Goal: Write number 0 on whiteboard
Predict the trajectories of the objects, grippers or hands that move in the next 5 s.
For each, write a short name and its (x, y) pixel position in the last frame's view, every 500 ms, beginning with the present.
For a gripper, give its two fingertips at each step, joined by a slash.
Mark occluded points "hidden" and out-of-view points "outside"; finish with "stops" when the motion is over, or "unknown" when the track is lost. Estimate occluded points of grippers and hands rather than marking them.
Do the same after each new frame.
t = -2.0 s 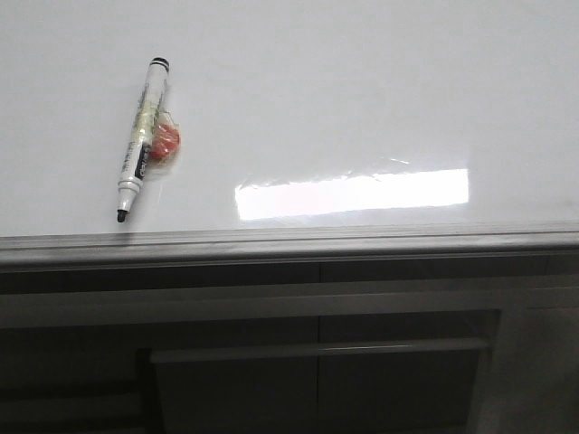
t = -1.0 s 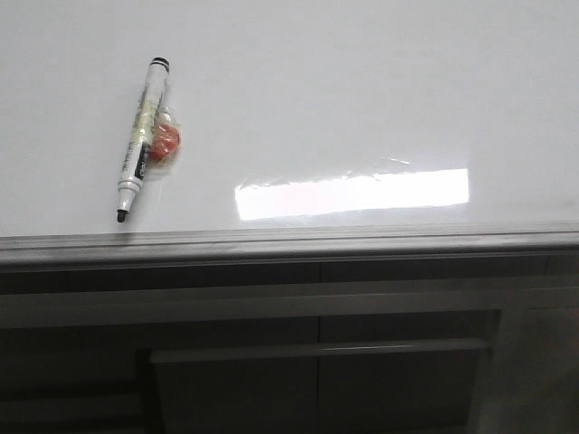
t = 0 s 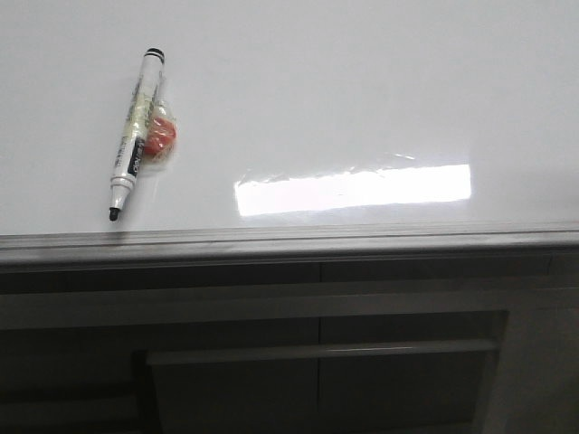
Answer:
white marker with taped red magnet: (138, 131) (142, 131) (142, 131) (142, 131) (149, 119) (186, 59) (107, 0) (59, 0) (63, 0) (63, 0) (72, 0)
left gripper: outside outside outside (154, 163)/(93, 176) (175, 196)/(122, 200) (179, 158)/(146, 151) (94, 87)/(101, 42) (5, 72)/(19, 32) (5, 77)/(18, 34) (0, 95)/(11, 53) (0, 98)/(11, 57)

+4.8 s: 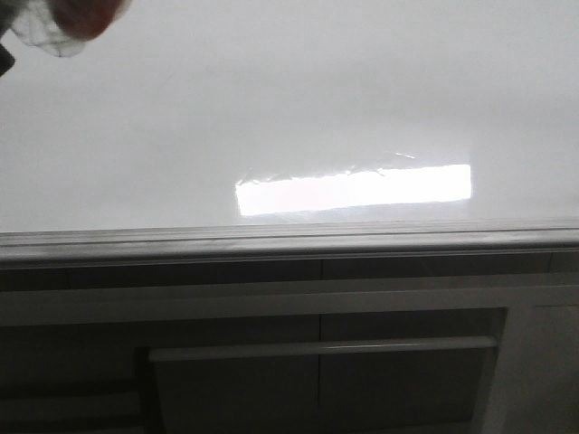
white marker with taped red magnet: (65, 0) (82, 0) (104, 2) (120, 2) (121, 0) hidden hidden hidden hidden hidden hidden
left gripper: (0, 101)/(8, 61) (1, 94)/(14, 52) (8, 81)/(20, 43) (17, 64)/(29, 28) (15, 42)/(27, 7) outside outside outside outside outside outside

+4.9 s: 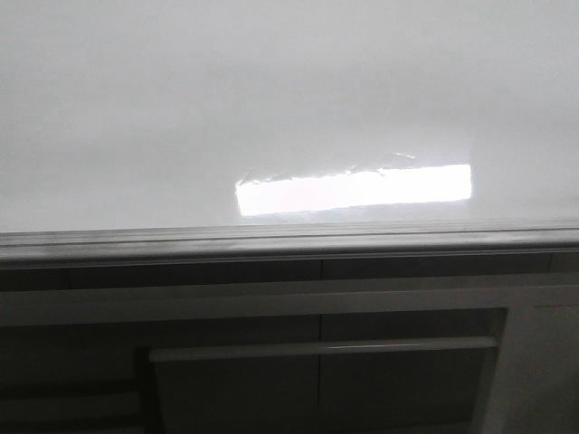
white marker with taped red magnet: hidden hidden hidden hidden hidden hidden (308, 0) (318, 0) (289, 6) (282, 40) (273, 71)
right gripper: outside outside outside outside outside outside outside (302, 10)/(315, 4) (272, 17)/(286, 11) (261, 54)/(276, 47) (251, 87)/(267, 79)

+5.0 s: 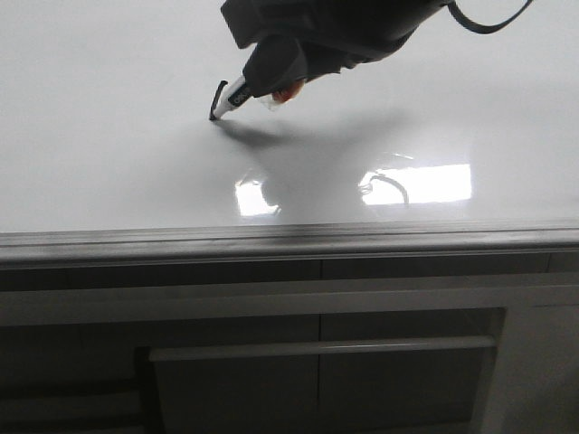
white marker with taped red magnet: (273, 71) (327, 74) (371, 72) (369, 53) (361, 29) (320, 22) (291, 31) (287, 33) (283, 37) hidden hidden
right gripper: (251, 87)/(267, 79) (304, 90)/(321, 82) (348, 90)/(365, 81) (348, 71)/(365, 63) (340, 46)/(356, 39) (300, 37)/(316, 31) (272, 46)/(288, 39) (267, 48)/(283, 41) (263, 51)/(280, 44) outside outside

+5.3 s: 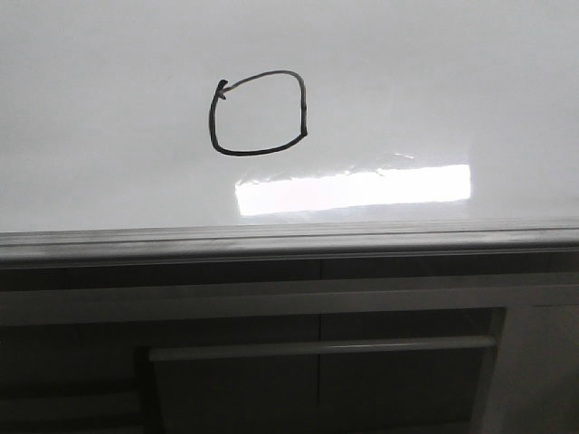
white marker with taped red magnet: hidden hidden hidden hidden hidden hidden (147, 43) (151, 63) (155, 85) stops
left gripper: outside outside outside outside outside outside (154, 71)/(122, 72) (161, 86)/(123, 90) (191, 85)/(128, 97) outside outside

